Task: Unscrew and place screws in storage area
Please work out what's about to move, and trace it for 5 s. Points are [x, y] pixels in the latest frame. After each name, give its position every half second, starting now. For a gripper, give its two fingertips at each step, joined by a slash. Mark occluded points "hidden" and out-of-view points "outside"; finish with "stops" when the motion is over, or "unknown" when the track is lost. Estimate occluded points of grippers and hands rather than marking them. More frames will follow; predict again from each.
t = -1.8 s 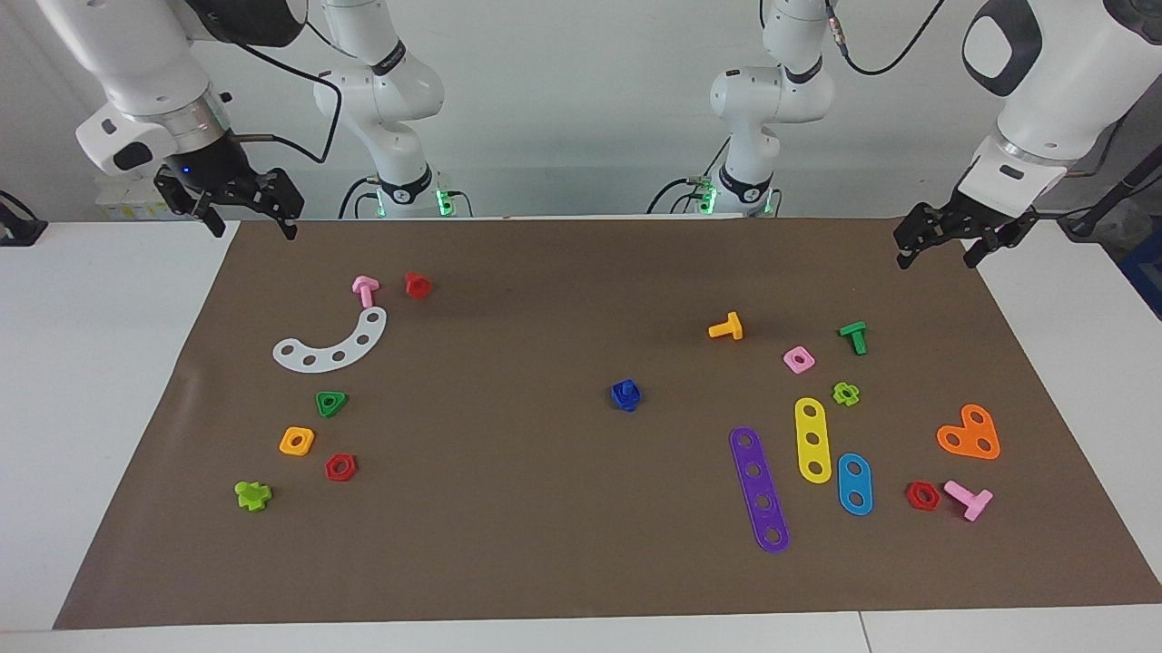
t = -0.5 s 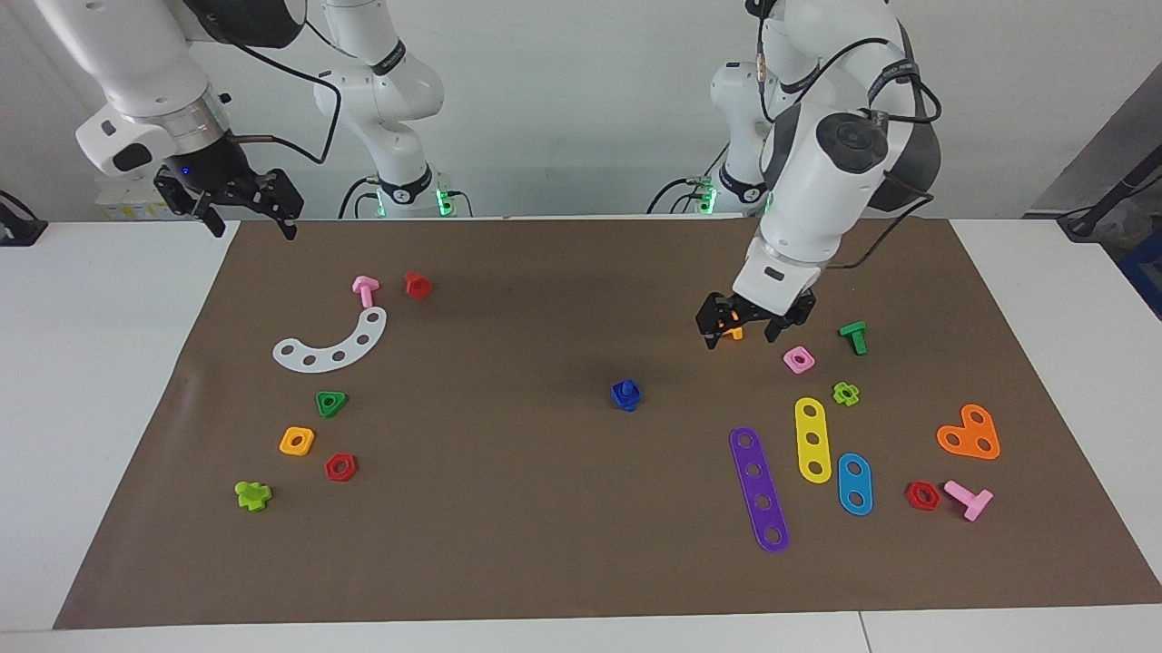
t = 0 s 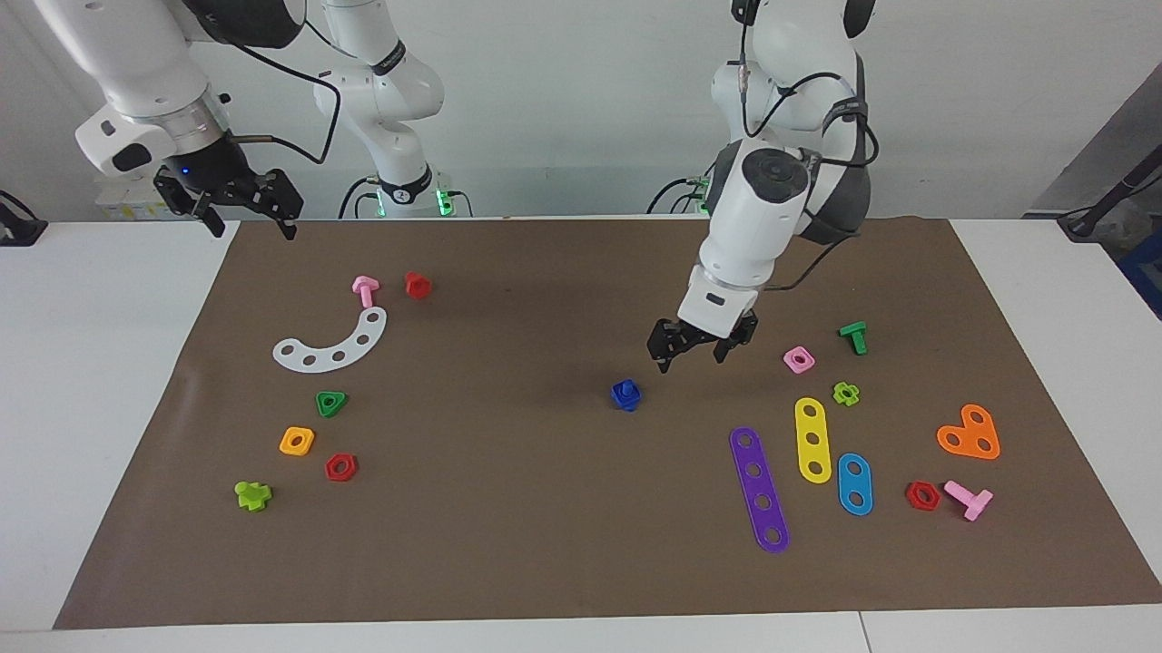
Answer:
blue square nut: [626, 392] [626, 392] [626, 392] [626, 392] [626, 390] [631, 383] [700, 386] [753, 390] stops
robot's left gripper: [639, 382]/[688, 373] [614, 405]/[655, 398] [607, 401]/[643, 396] [613, 401]/[637, 398] [615, 399]/[638, 395] [619, 391]/[643, 385] [703, 401]/[727, 393] [748, 395]/[773, 393] [738, 393]/[762, 393] [741, 388]/[790, 387] [844, 369]/[894, 370]
robot's right gripper: [222, 232]/[288, 235] [223, 232]/[290, 235] [223, 232]/[289, 234] [223, 232]/[289, 235] [223, 232]/[289, 235] [224, 232]/[289, 235] [233, 234]/[299, 236] [355, 260]/[421, 260] [538, 350]/[596, 353] [603, 385]/[653, 386] [609, 394]/[643, 394]

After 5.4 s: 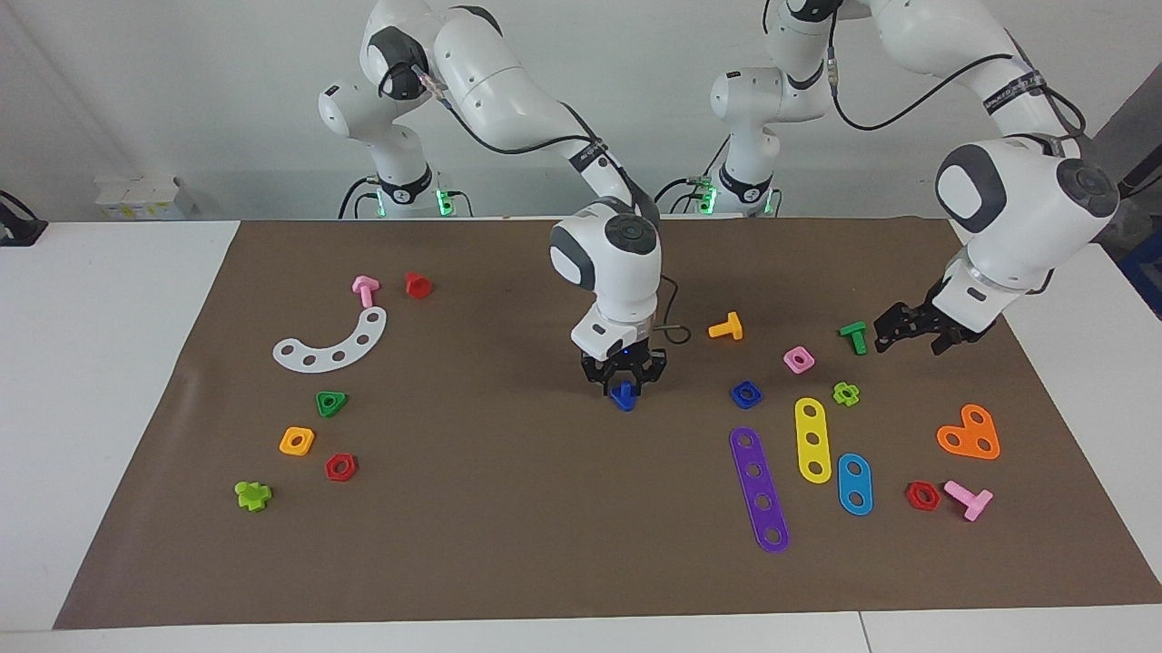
blue triangular-head screw: [625, 395] [625, 395] [616, 401] [540, 412] [396, 415] [377, 409] stops
robot's left gripper: [888, 337]/[942, 339] [919, 279]/[979, 281] [925, 259]/[987, 260] [930, 253]/[993, 255] [940, 257]/[1004, 258] [933, 260]/[998, 263] [928, 260]/[994, 263] [910, 250]/[974, 250] [892, 256]/[954, 256] [886, 258]/[946, 258] [866, 253]/[925, 254]
robot's right gripper: [606, 393]/[635, 393] [610, 396]/[638, 395] [618, 397]/[629, 397] [544, 421]/[556, 421] [381, 415]/[392, 415] [373, 406]/[384, 406] [365, 403]/[387, 402] [292, 351]/[351, 354] [247, 264]/[307, 265] [209, 216]/[274, 216] [208, 219]/[275, 220]

